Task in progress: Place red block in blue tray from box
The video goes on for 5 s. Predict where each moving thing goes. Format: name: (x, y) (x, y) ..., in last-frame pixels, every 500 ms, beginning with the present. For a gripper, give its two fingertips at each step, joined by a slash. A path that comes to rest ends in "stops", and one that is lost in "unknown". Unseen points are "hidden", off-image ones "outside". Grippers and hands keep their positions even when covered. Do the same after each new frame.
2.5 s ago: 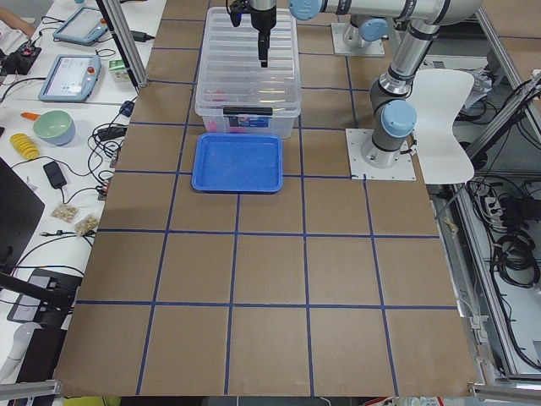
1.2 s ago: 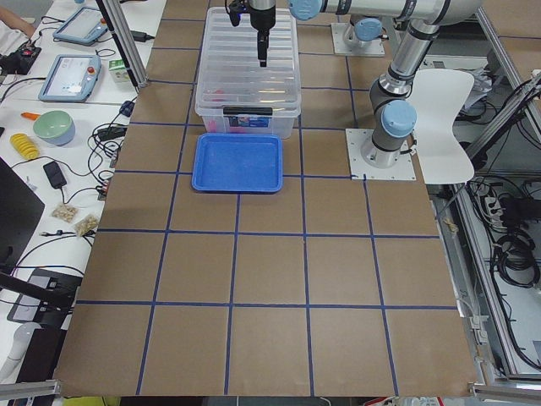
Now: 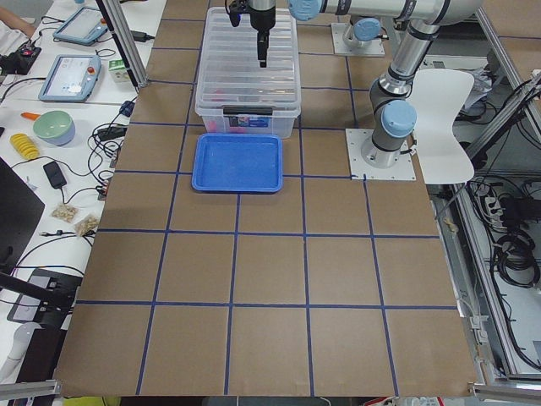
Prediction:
clear plastic box lid: (249, 55) (249, 55) (250, 51) (250, 44) (251, 37) (251, 32) (252, 26) stops
robot's left gripper: (264, 68)/(266, 51) (264, 67)/(266, 51) (264, 68)/(266, 51) (264, 67)/(266, 50) (263, 67)/(265, 50) (260, 68)/(262, 51) (258, 74)/(260, 57) (255, 88)/(256, 72) (258, 99)/(259, 88) (258, 108)/(259, 97) (257, 113)/(258, 102)
robot's right gripper: (250, 14)/(251, 3) (249, 14)/(250, 4) (248, 11)/(248, 1) (248, 7)/outside (248, 1)/outside outside outside outside outside outside outside

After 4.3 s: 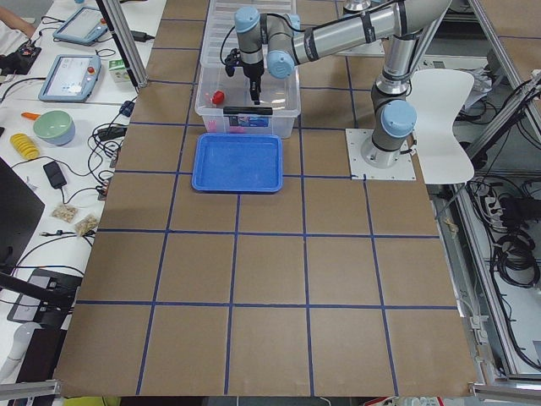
red block: hidden hidden hidden hidden hidden hidden hidden (246, 102) (244, 79) (243, 100) (241, 121)
robot's left gripper: (258, 104)/(259, 93) (258, 112)/(259, 100) (255, 115)/(256, 104) (254, 118)/(255, 107) (254, 122)/(255, 111) (254, 122)/(255, 112) (253, 119)/(253, 113) (247, 105)/(247, 99) (245, 83)/(246, 77) (242, 106)/(242, 99) (241, 136)/(241, 129)

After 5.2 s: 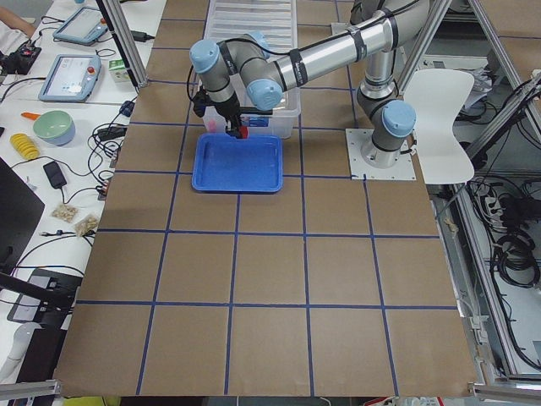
clear plastic box lid: (252, 23) (252, 23) (252, 23) (252, 23) (252, 23) (252, 26) (251, 31) (251, 36) (251, 44) (250, 52) (249, 56)
red block: (240, 132) (240, 143) (241, 155) (241, 163) stops
robot's left gripper: (241, 148)/(242, 140) (245, 160)/(245, 153) (244, 165)/(245, 158) (242, 168)/(243, 161) (241, 171)/(243, 157) (235, 162)/(238, 143) (237, 140)/(241, 120) (251, 102)/(255, 83) (260, 77)/(263, 60) (264, 74)/(266, 57) (269, 70)/(270, 54)
robot's right gripper: outside outside outside outside outside outside outside outside (253, 8)/outside stops

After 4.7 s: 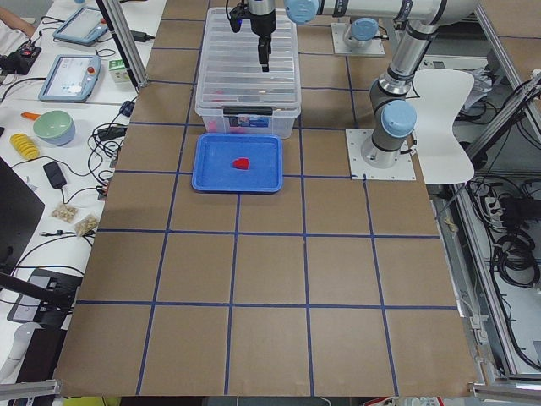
robot's right gripper: (253, 13)/(255, 2) (248, 6)/outside outside outside outside outside outside stops

